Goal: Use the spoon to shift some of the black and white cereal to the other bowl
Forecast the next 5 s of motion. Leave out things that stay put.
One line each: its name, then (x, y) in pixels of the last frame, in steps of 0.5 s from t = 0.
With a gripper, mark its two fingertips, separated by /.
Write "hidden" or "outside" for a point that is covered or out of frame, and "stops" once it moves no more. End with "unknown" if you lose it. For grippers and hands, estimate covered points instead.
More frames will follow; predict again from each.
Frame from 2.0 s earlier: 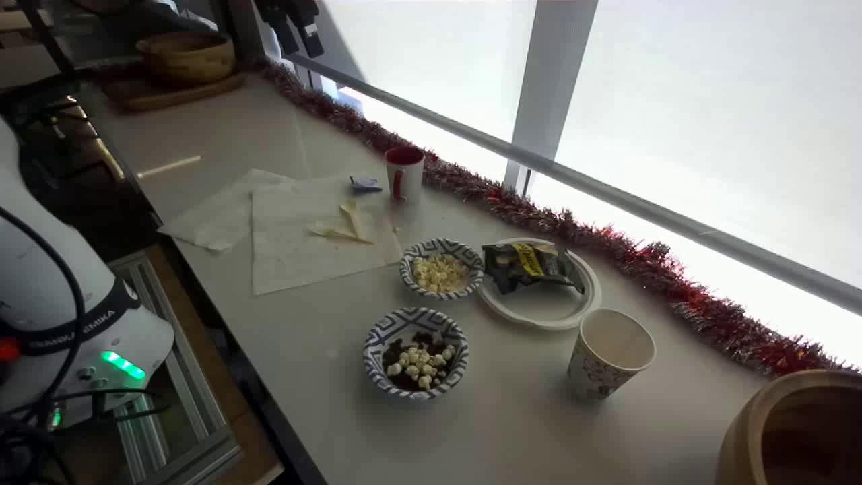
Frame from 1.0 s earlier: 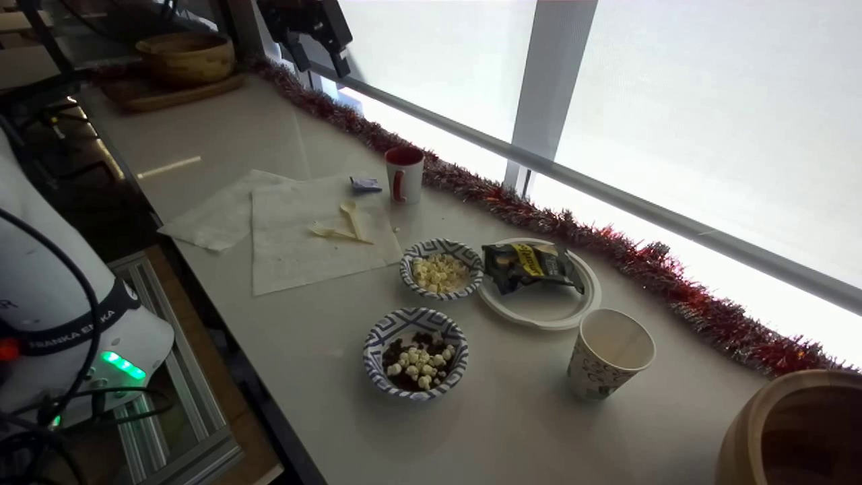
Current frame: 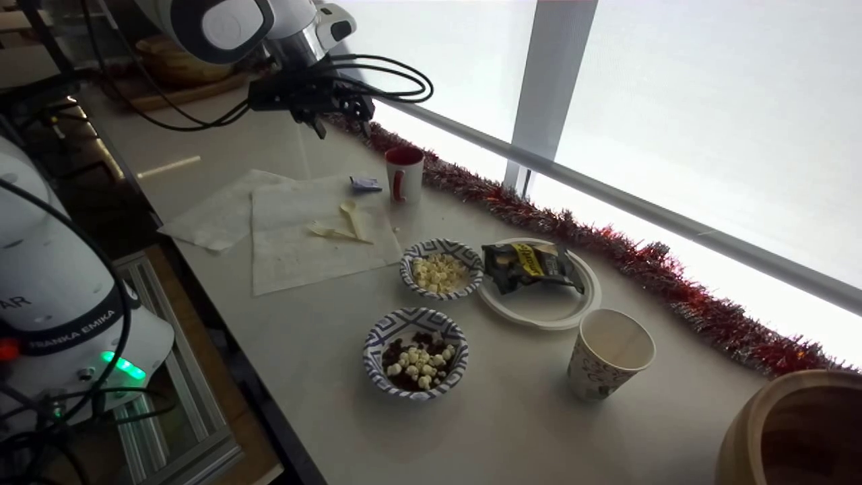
gripper: (367, 134)/(326, 135) (362, 152)/(320, 150) (369, 168)/(325, 172) (365, 186)/(323, 193) (365, 189)/(323, 195) (368, 192)/(326, 201) (359, 196)/(320, 206) (358, 200)/(327, 208) (359, 207)/(330, 214) (359, 214)/(335, 220) (363, 216)/(355, 218)

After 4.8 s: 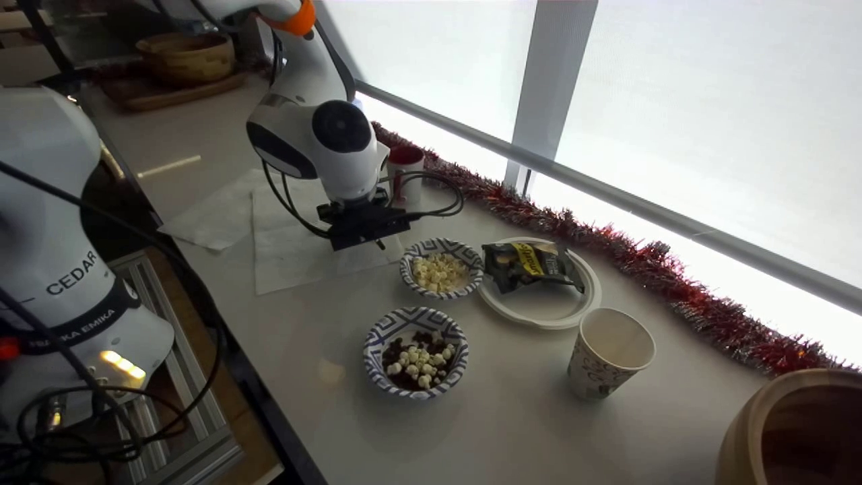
cream plastic spoon: hidden hidden hidden hidden hidden (335, 245) (330, 275) (326, 302) (345, 312) (345, 317) (345, 321)
gripper: (364, 219)/(347, 223) (363, 205)/(358, 207) (349, 202)/(343, 202) (351, 217)/(345, 215) (358, 240)/(352, 237) (340, 243)/(333, 239) (331, 267)/(326, 262) (324, 312)/(321, 304) (342, 322)/(341, 314) (339, 324)/(339, 316) (338, 331)/(339, 322)

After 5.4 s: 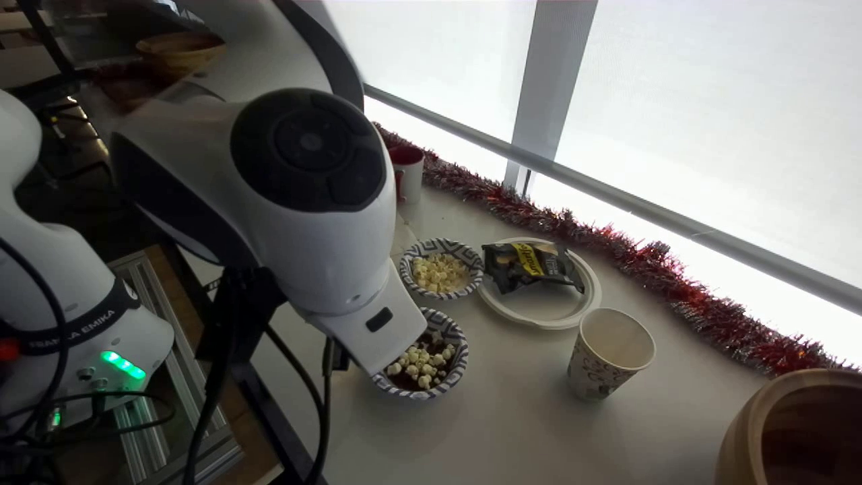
gripper: (345, 338)/(346, 329) (355, 346)/(357, 337) (362, 349)/(363, 340) (372, 354)/(374, 345) (385, 359)/(386, 350) (395, 357)/(395, 348) (401, 358)/(401, 350) (403, 363)/(402, 355) (400, 376)/(397, 368) (386, 375)/(382, 368) (389, 373)/(384, 365)

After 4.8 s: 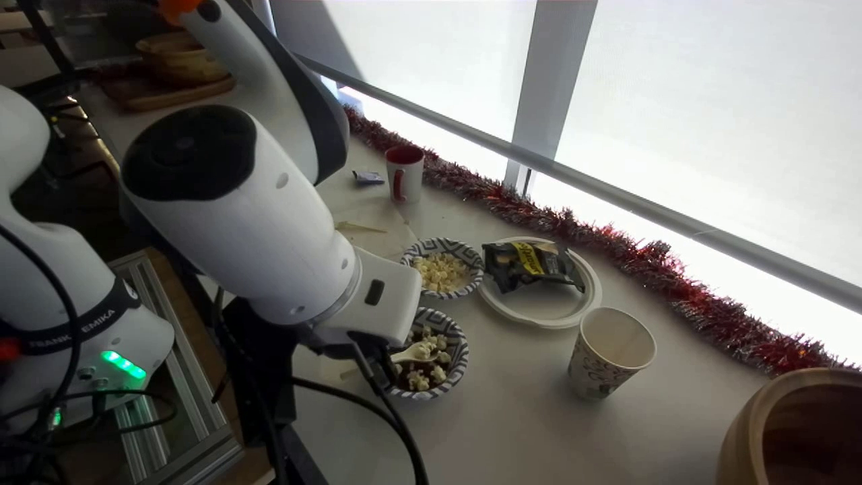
cream plastic spoon: (387, 362) (388, 369) (383, 336) (378, 301) (390, 250) (408, 232) (410, 251) (407, 263) (406, 266) (403, 266) (399, 263)
gripper: (386, 371)/(382, 363) (387, 380)/(382, 373) (381, 373)/(375, 367) (379, 328)/(372, 324) (396, 253)/(389, 249) (410, 235)/(405, 231) (406, 259)/(403, 256) (402, 267)/(399, 264) stops

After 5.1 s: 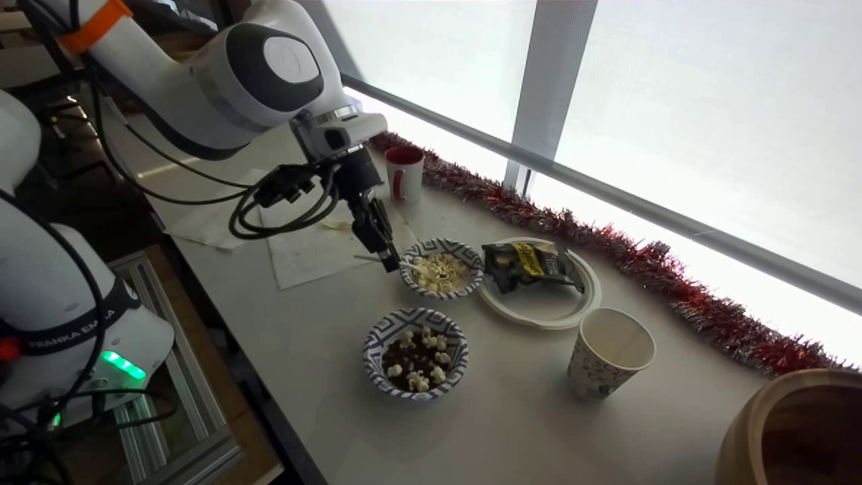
cream plastic spoon: (399, 263) (399, 261) (405, 253) (413, 247) (426, 236) (425, 242) (421, 243) (396, 237) (357, 230) (321, 223) (326, 218)
gripper: (396, 268)/(396, 264) (397, 264)/(398, 262) (402, 255)/(404, 254) (408, 248)/(410, 248) (421, 236)/(423, 238) (420, 244)/(420, 245) (421, 243)/(420, 242) (413, 249)/(410, 246) (377, 244)/(372, 242) (334, 232)/(329, 230) (339, 223)/(334, 221)

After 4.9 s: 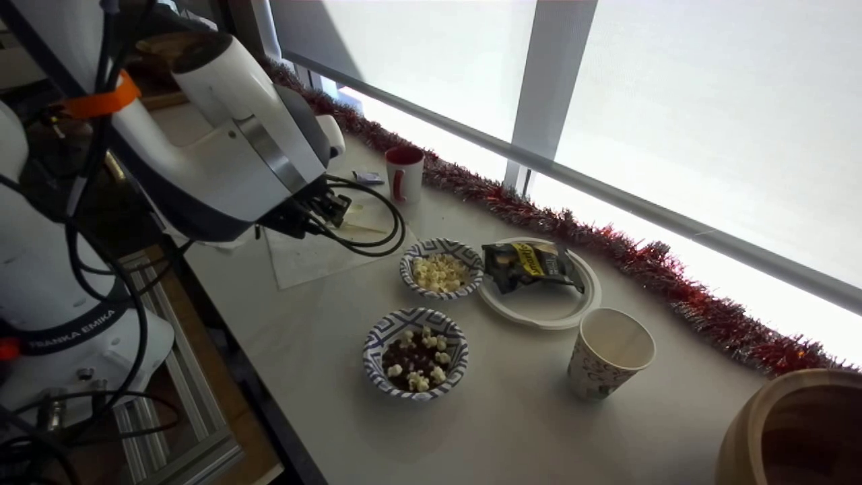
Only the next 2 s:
cream plastic spoon: (323, 218) (342, 220) (356, 228) (375, 234) (375, 239)
gripper: (337, 224)/(332, 222) (354, 219)/(350, 216) (368, 229)/(364, 226) (377, 237)/(373, 233) (375, 246)/(359, 230)

